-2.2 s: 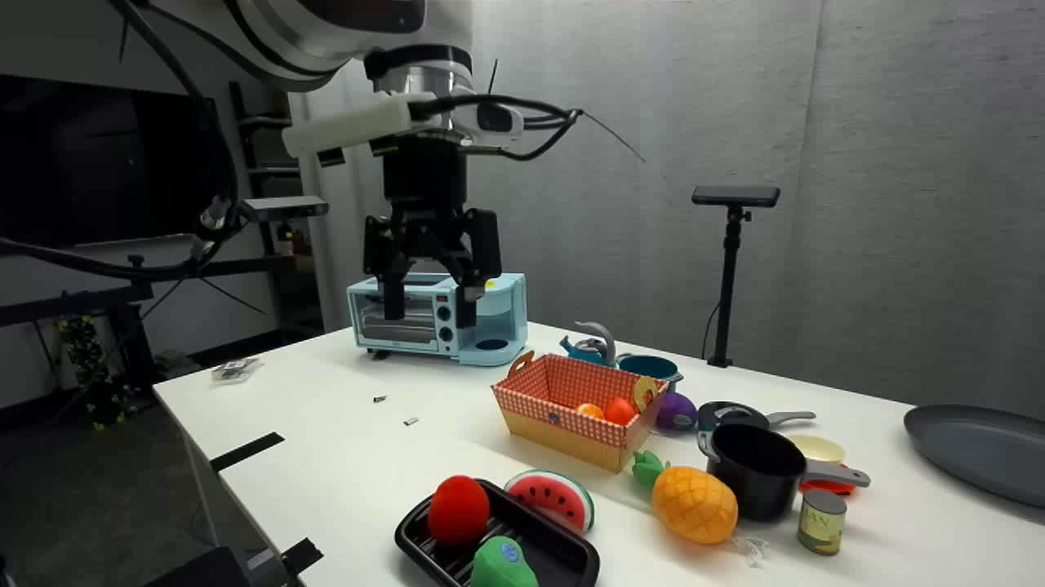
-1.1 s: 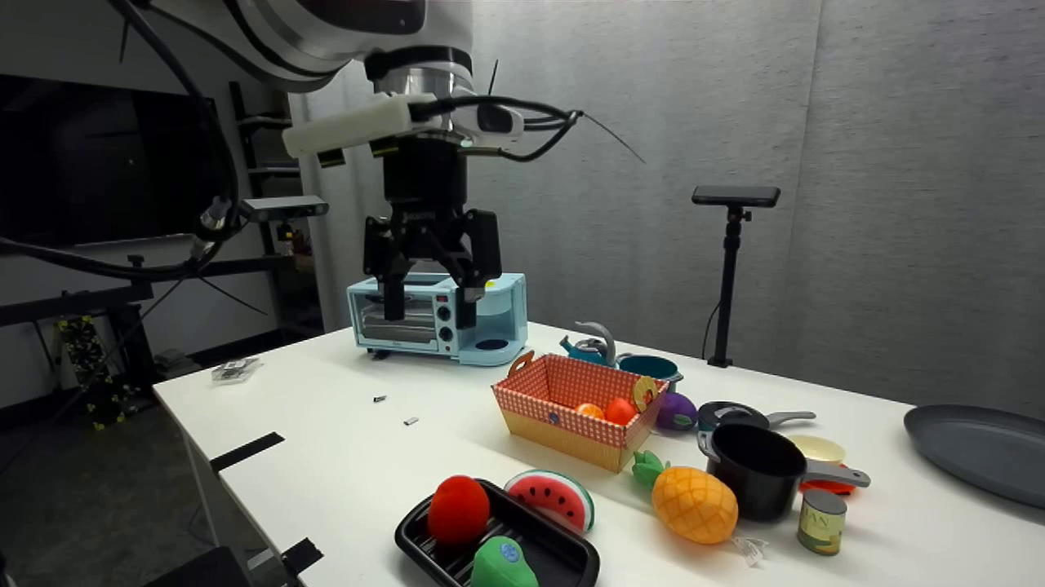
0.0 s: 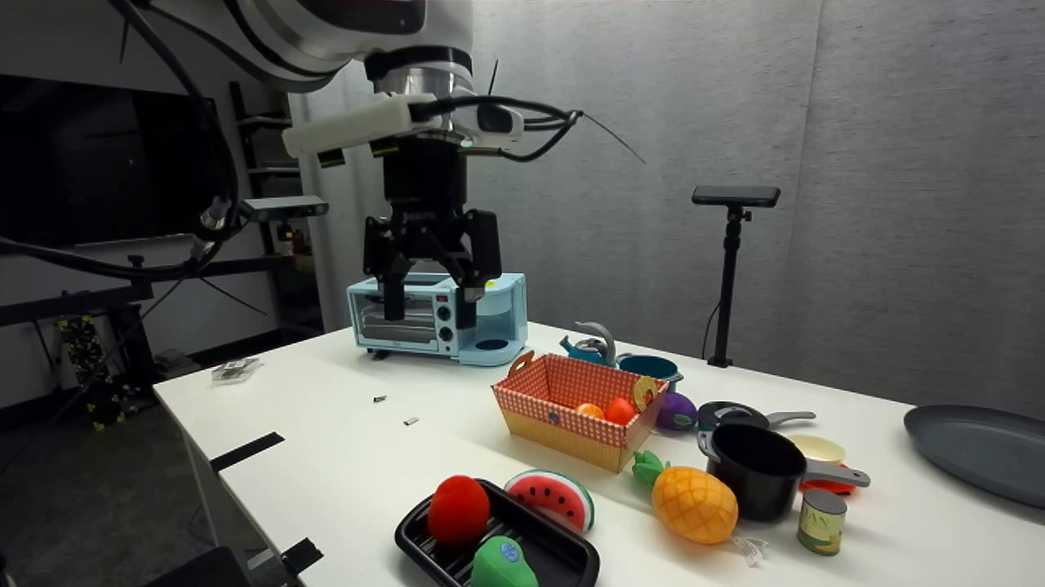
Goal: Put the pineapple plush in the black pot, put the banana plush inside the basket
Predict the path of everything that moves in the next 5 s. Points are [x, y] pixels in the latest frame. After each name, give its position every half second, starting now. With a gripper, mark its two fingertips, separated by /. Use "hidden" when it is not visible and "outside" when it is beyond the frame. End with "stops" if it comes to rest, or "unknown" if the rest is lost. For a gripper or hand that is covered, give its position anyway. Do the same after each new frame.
gripper: [462, 328]/[397, 320] [462, 328]/[397, 320] [462, 328]/[397, 320] [462, 328]/[397, 320] [462, 328]/[397, 320] [462, 331]/[397, 323] [483, 347]/[418, 334] [554, 365]/[489, 348] [620, 381]/[556, 363] [662, 399]/[603, 378] [695, 428]/[637, 402]

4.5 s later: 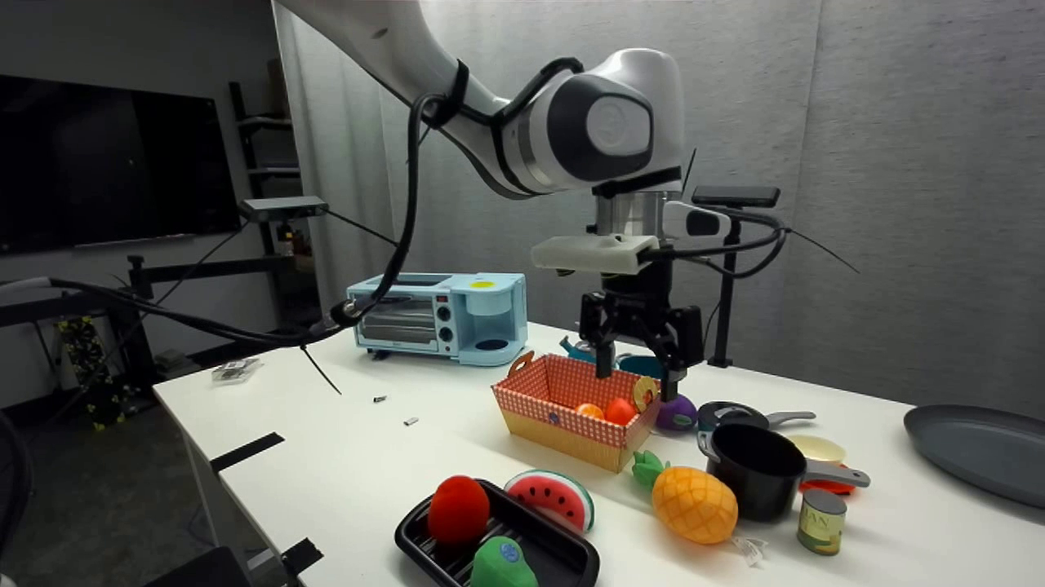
pineapple plush: [687, 499] [687, 499] [687, 499] [687, 499] [686, 500] [684, 499] [681, 487] [681, 458] [702, 414] [742, 407] [756, 403]
gripper: [665, 400]/[605, 379] [697, 431]/[639, 404] [703, 459]/[650, 429] [695, 486]/[650, 452] [690, 503]/[649, 466] [681, 511]/[655, 484] [676, 495]/[668, 487] [674, 460]/[667, 454] [695, 408]/[688, 403] [743, 405]/[735, 399] [749, 405]/[741, 400]

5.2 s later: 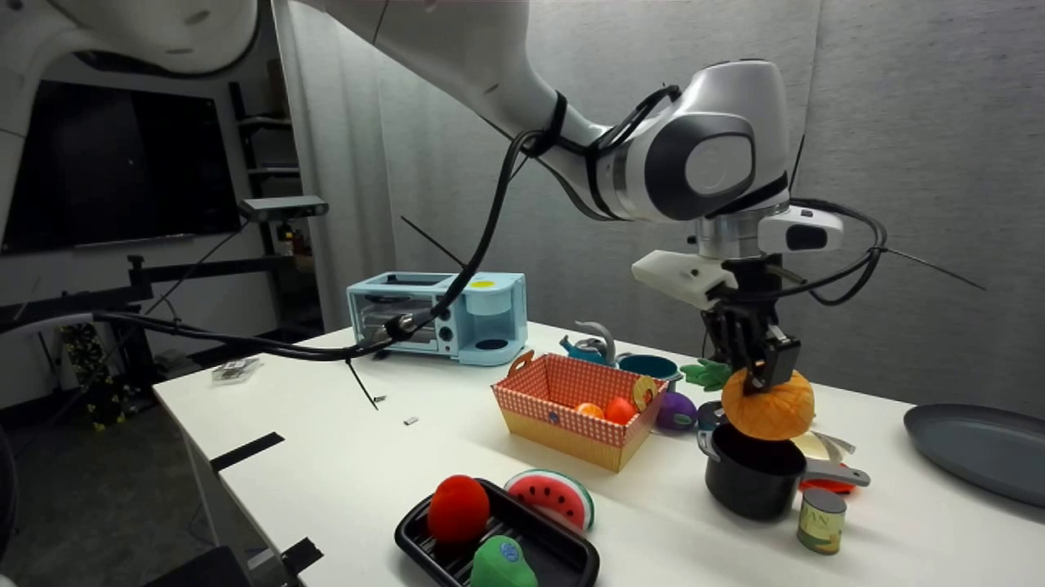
pineapple plush: [758, 400] [754, 407] [750, 423] [756, 438] [759, 445] [759, 445] [759, 445] [759, 445] [759, 445] hidden hidden
gripper: [752, 400]/[744, 394] [751, 401]/[743, 396] [748, 426]/[730, 413] [753, 443]/[711, 412] [750, 432]/[705, 400] [706, 439]/[664, 406] [696, 463]/[655, 424] [709, 497]/[667, 448] [734, 544]/[694, 479] outside/[740, 526] outside/[748, 548]

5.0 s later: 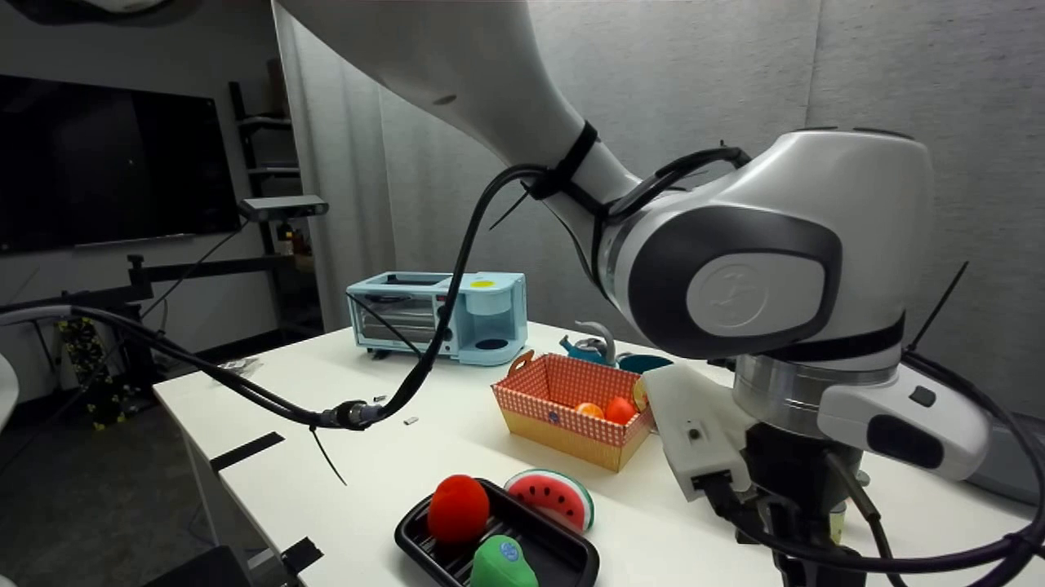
yellow banana plush: hidden hidden hidden hidden hidden hidden [798, 566] [748, 474] [662, 388] [599, 356] [570, 395]
gripper: outside/[748, 548] outside/[740, 533] outside/[784, 545] outside/[782, 557] outside/[774, 570] outside [776, 585]/[773, 576] [737, 466]/[733, 461] [640, 383]/[636, 381] [589, 358]/[586, 356] [572, 397]/[556, 389]

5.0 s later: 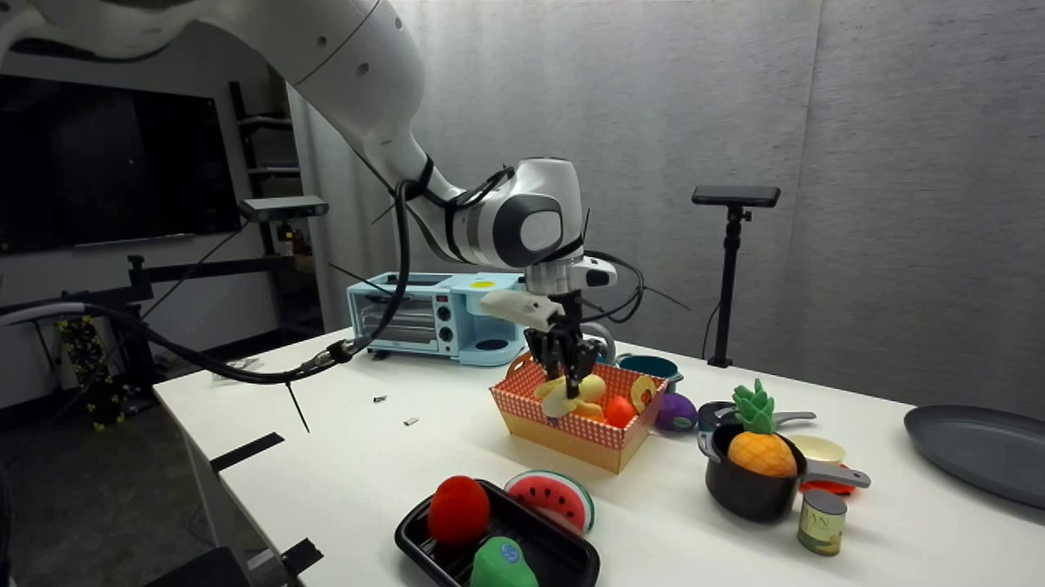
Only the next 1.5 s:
gripper: [572, 397]/[556, 389] [576, 428]/[538, 410] stops

